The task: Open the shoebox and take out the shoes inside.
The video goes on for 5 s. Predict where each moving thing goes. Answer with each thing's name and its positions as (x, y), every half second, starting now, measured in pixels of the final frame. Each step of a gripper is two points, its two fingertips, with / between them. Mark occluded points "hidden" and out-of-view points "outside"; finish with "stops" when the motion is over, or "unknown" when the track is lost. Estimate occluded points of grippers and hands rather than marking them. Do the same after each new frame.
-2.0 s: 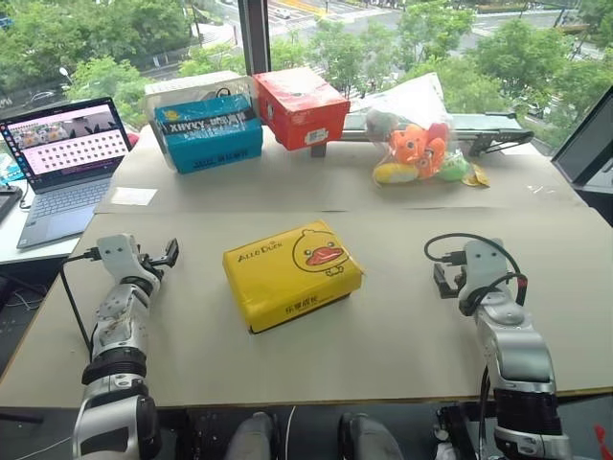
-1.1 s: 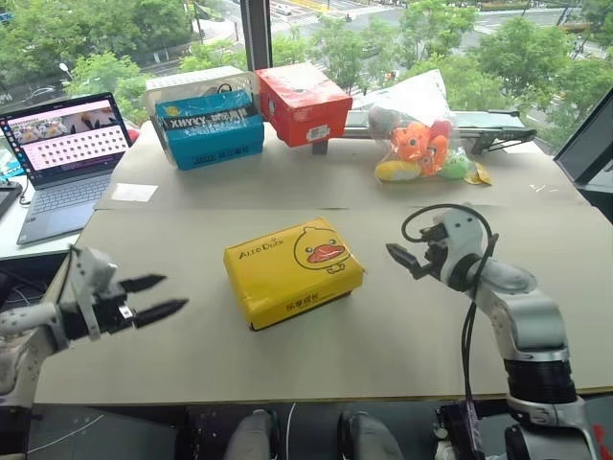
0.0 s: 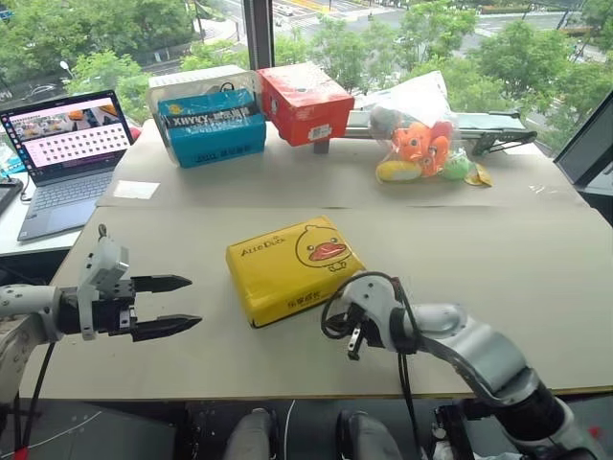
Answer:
yellow and black shoebox: (295, 271) (288, 265) (278, 255) (261, 235) (261, 245) (261, 245) (263, 244) (261, 245) (261, 245) (256, 244) (251, 234)
left gripper: (203, 318)/(193, 282) (208, 314)/(198, 277) (212, 314)/(202, 278) (216, 317)/(206, 281) (217, 317)/(206, 281) (218, 316)/(208, 279) (227, 318)/(217, 281) stops
right gripper: (328, 319)/(340, 292) (318, 283)/(330, 264) (287, 245)/(300, 228) (239, 202)/(251, 182) (237, 200)/(249, 181) (286, 221)/(299, 197) (300, 265)/(300, 241) (291, 282)/(290, 255) (289, 277)/(287, 252) (284, 281)/(282, 257) (284, 292)/(279, 270)

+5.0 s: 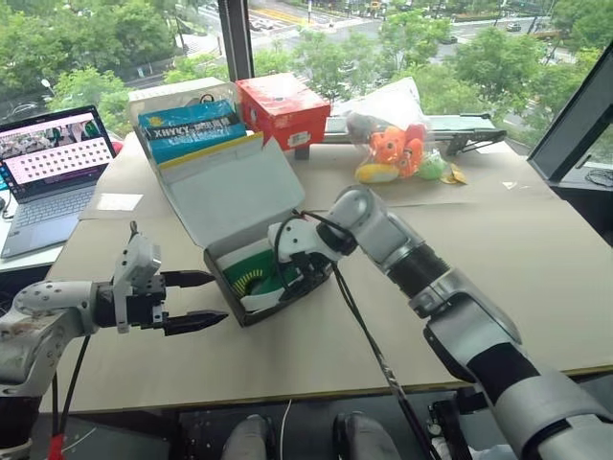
yellow and black shoebox: (251, 234) (245, 253) (252, 251) (249, 250) (245, 250) (244, 249) (249, 248) (253, 248) (260, 247) (272, 245) (272, 243)
green shoe with white sole: (281, 275) (271, 270) (276, 272) (274, 273) (271, 273) (270, 273) (273, 271) (276, 269) (278, 262) (282, 247) (288, 255)
green shoe with white sole: (262, 264) (252, 264) (258, 263) (255, 264) (253, 265) (252, 265) (255, 263) (258, 261) (262, 256) (270, 244) (273, 253)
right gripper: (284, 292)/(279, 270) (265, 283)/(264, 266) (271, 273)/(269, 261) (263, 278)/(260, 259) (254, 283)/(248, 258) (244, 287)/(237, 256) (246, 290)/(240, 264) (248, 292)/(242, 272) (248, 284)/(244, 267) (249, 261)/(247, 245) (253, 264)/(251, 248)

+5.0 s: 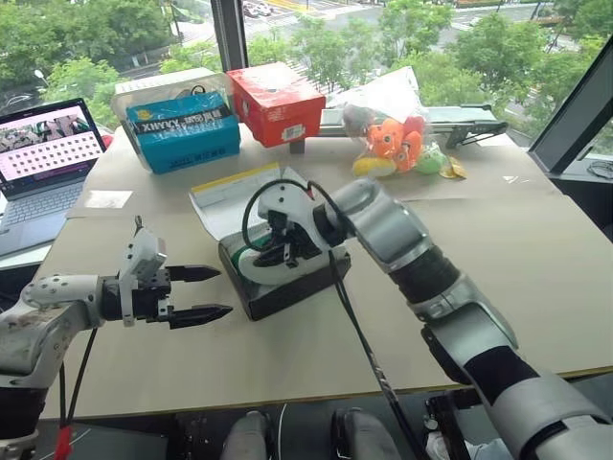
yellow and black shoebox: (272, 243) (275, 246) (283, 245) (266, 245) (267, 245) (267, 245) (272, 245) (272, 245) (263, 236) (248, 230) (246, 243)
green shoe with white sole: (288, 255) (293, 220) (469, 165) (455, 235) (436, 254) (439, 256) (443, 254) (443, 254) (443, 254) (445, 255) (446, 258)
green shoe with white sole: (273, 253) (275, 264) (284, 264) (270, 263) (271, 264) (271, 264) (275, 263) (275, 263) (270, 252) (273, 239) (285, 235)
right gripper: (253, 264)/(251, 248) (252, 212)/(261, 197) (423, 171)/(433, 158) (415, 244)/(428, 232) (394, 243)/(415, 223) (329, 176)/(356, 147) (292, 245)/(298, 215) (297, 265)/(294, 236) (290, 243)/(291, 231) (289, 233)/(289, 221) (295, 230)/(295, 217)

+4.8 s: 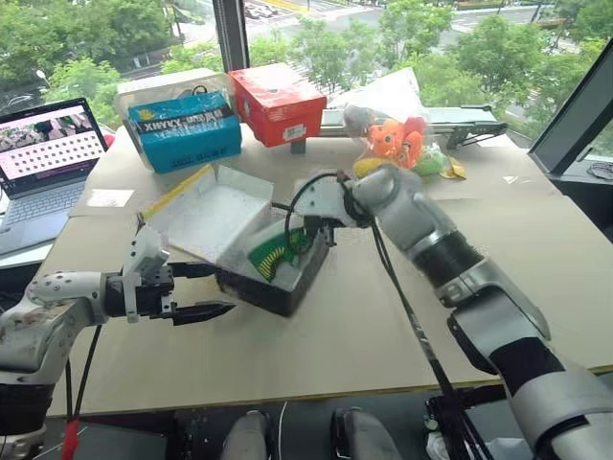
yellow and black shoebox: (242, 243) (252, 242) (261, 240) (266, 240) (263, 240) (261, 240) (262, 240) (264, 240) stops
green shoe with white sole: (285, 246) (284, 218) (282, 190) (302, 163) (354, 204) (405, 245) (409, 247) (403, 237) (397, 226) (400, 235) (409, 253)
right gripper: (292, 240)/(291, 227) (300, 215)/(302, 203) (308, 189)/(313, 178) (335, 173)/(343, 160) (374, 220)/(383, 209) (412, 268)/(423, 258) (412, 271)/(424, 262) (404, 264)/(417, 255) (396, 257)/(409, 248) (394, 263)/(411, 253) (398, 274)/(424, 262)

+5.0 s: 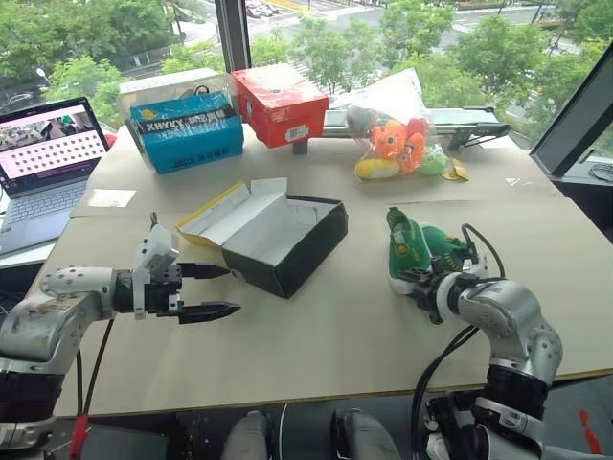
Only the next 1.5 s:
left gripper: (241, 307)/(231, 271) (239, 300)/(225, 268) (236, 293)/(218, 265) (224, 291)/(201, 269)
right gripper: (398, 274)/(424, 262) (389, 273)/(418, 259) (380, 273)/(411, 257) (355, 295)/(388, 278)

